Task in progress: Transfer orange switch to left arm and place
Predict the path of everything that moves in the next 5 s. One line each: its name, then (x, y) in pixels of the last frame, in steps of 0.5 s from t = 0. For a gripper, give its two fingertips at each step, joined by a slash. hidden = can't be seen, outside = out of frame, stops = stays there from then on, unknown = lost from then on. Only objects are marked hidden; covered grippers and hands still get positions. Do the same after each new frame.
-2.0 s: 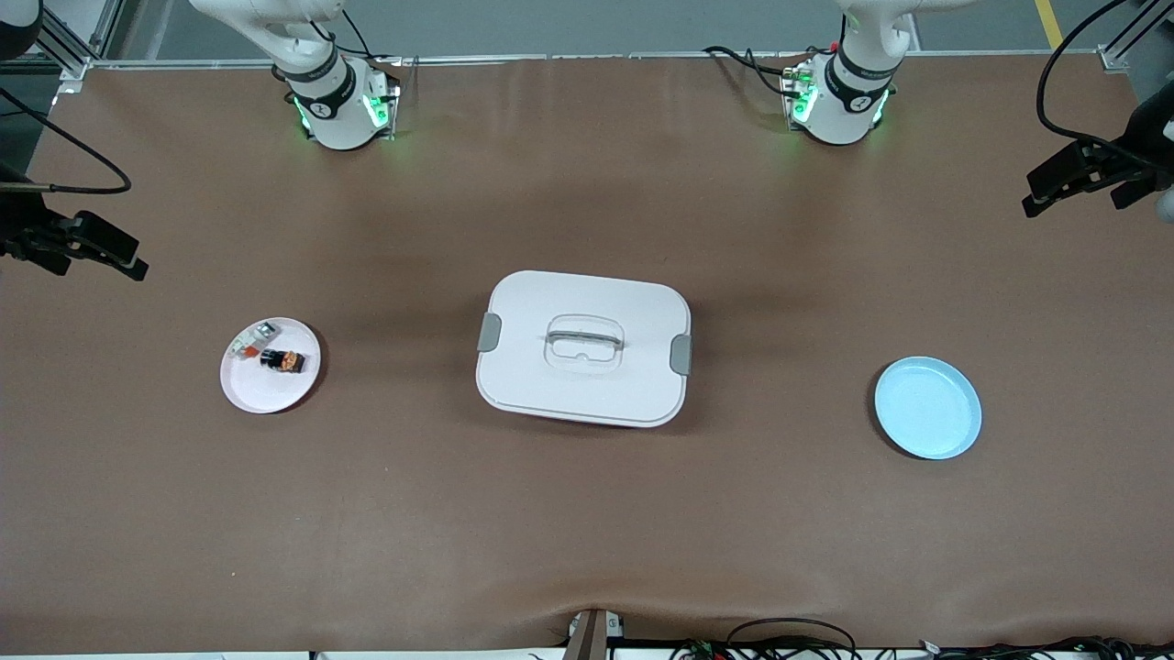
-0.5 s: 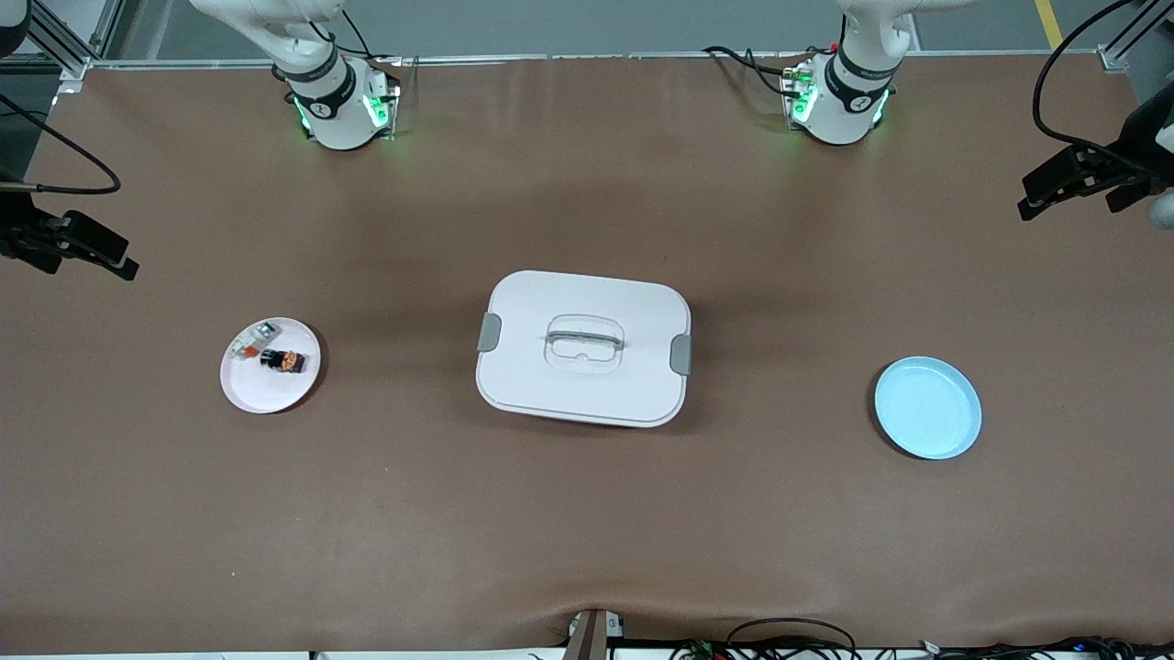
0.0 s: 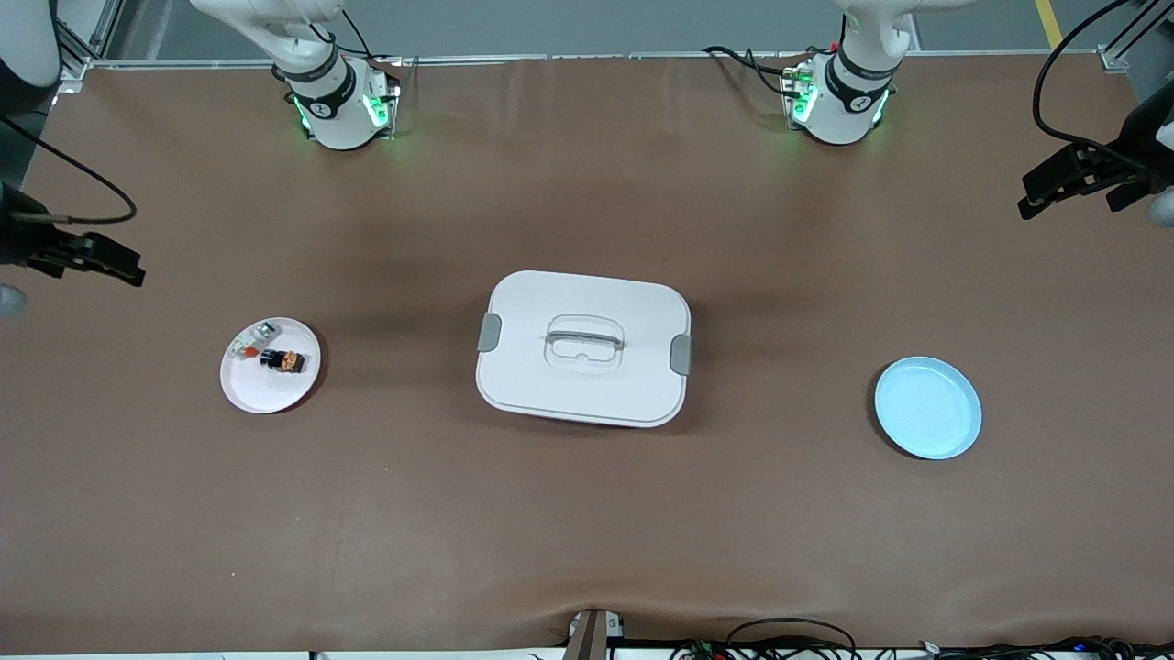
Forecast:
robot's right gripper: (65, 271)/(138, 279) (139, 331)/(201, 337) (192, 352)/(245, 358) (223, 365)/(273, 370) (238, 362)/(285, 366) (246, 357)/(293, 361) (251, 355)/(297, 359) (256, 355)/(301, 359) (263, 356)/(298, 359) (263, 358)/(297, 360) (248, 349)/(285, 352)

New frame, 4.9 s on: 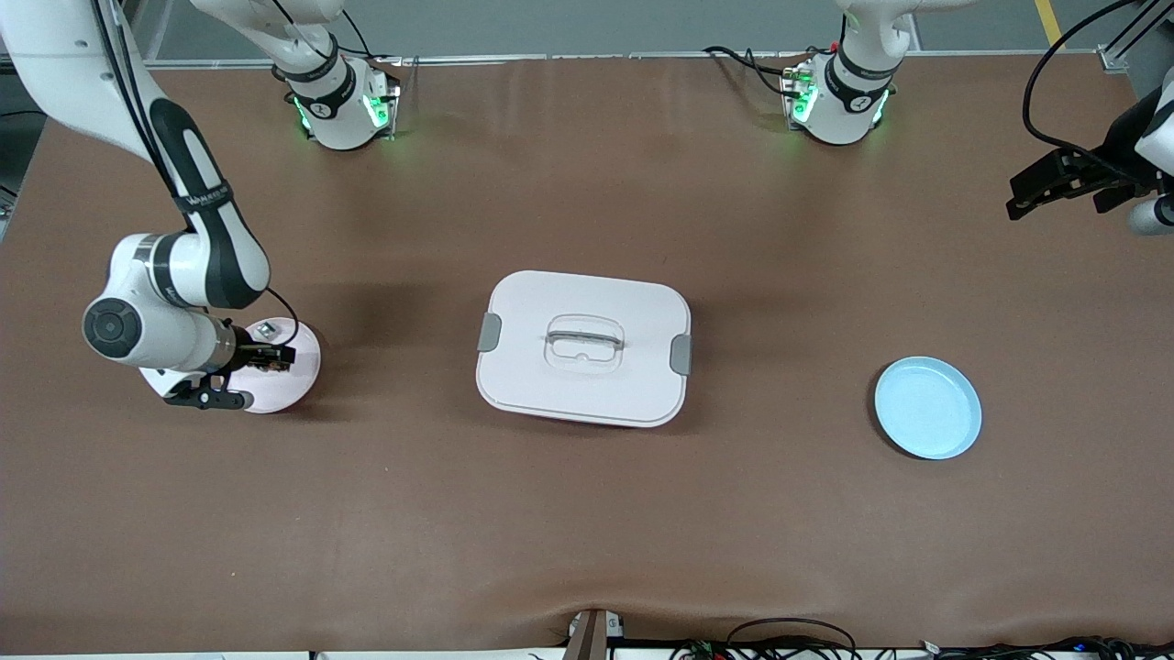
orange and black switch: (273, 358) (323, 315) (373, 273) (472, 229) (567, 219) (626, 224) (642, 227) stops
robot's left gripper: (1013, 213)/(1093, 207) (1013, 213)/(1093, 206) (1010, 215)/(1089, 210) (995, 231)/(1071, 227) (964, 249)/(1039, 249) (901, 235)/(974, 243) (790, 214)/(853, 234) (675, 216)/(728, 239) (636, 183)/(685, 211) (628, 204)/(666, 227) (622, 229)/(654, 245)
robot's right gripper: (251, 355)/(287, 358) (268, 307)/(306, 313) (352, 255)/(389, 270) (459, 201)/(492, 227) (563, 191)/(590, 224) (627, 198)/(648, 237) (641, 199)/(660, 240) stops

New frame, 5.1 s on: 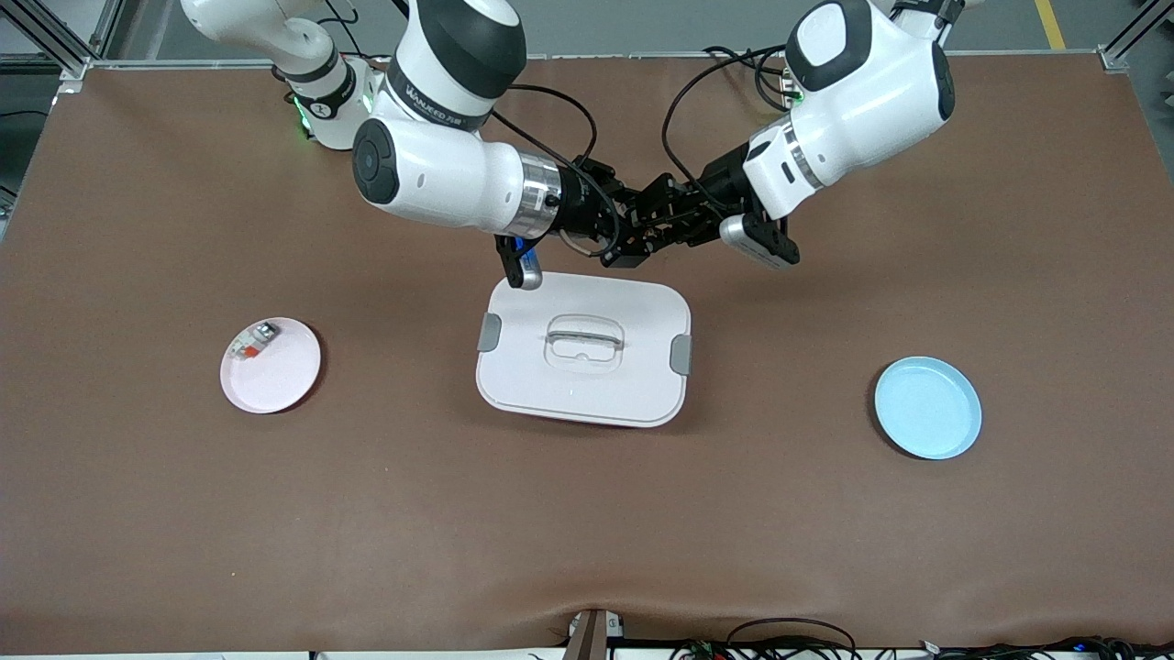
orange and black switch: (644, 229) (662, 248) (681, 266) (733, 303) (824, 347) (890, 377) (926, 381) (961, 380) (945, 381) (921, 390) (919, 400)
robot's left gripper: (621, 232)/(647, 245) (618, 234)/(634, 242) (624, 243)/(642, 252) (714, 305)/(735, 313) (816, 358)/(837, 364) (877, 386)/(899, 392) (917, 379)/(939, 387) (947, 377)/(968, 386) (937, 380)/(956, 390) (922, 394)/(937, 408) (920, 402)/(928, 420)
robot's right gripper: (642, 201)/(660, 243) (642, 202)/(660, 244) (647, 209)/(664, 252) (623, 207)/(646, 264) (497, 212)/(530, 266) (400, 232)/(444, 270) (288, 257)/(341, 278) (228, 283)/(287, 293) (171, 296)/(234, 299) (147, 279)/(212, 280) (115, 251)/(185, 252)

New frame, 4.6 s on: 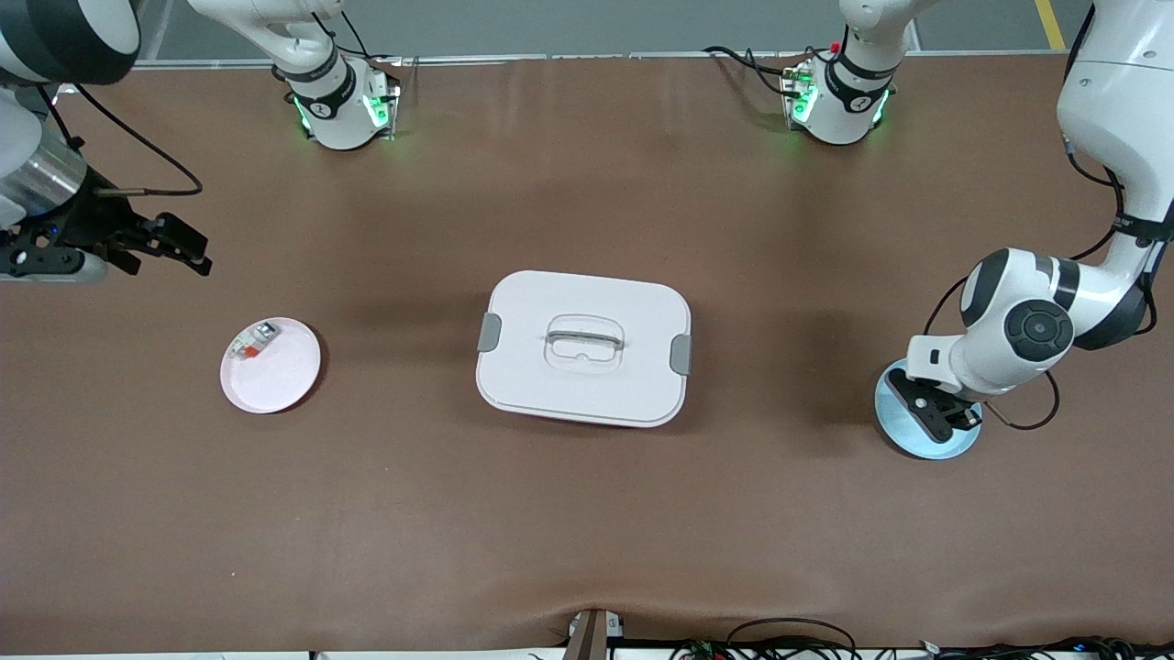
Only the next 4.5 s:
robot's left gripper: (917, 397)/(930, 412) (920, 404)/(927, 421) (914, 403)/(920, 420) (920, 392)/(936, 433) (926, 399)/(960, 445) (926, 407)/(982, 445) (882, 404)/(947, 420) (879, 366)/(952, 369) (969, 310)/(1044, 302) (971, 245)/(1050, 243)
robot's right gripper: (140, 270)/(206, 271) (105, 247)/(176, 248) (75, 230)/(151, 231) (56, 223)/(132, 227) (59, 216)/(135, 220) (55, 215)/(131, 218) stops

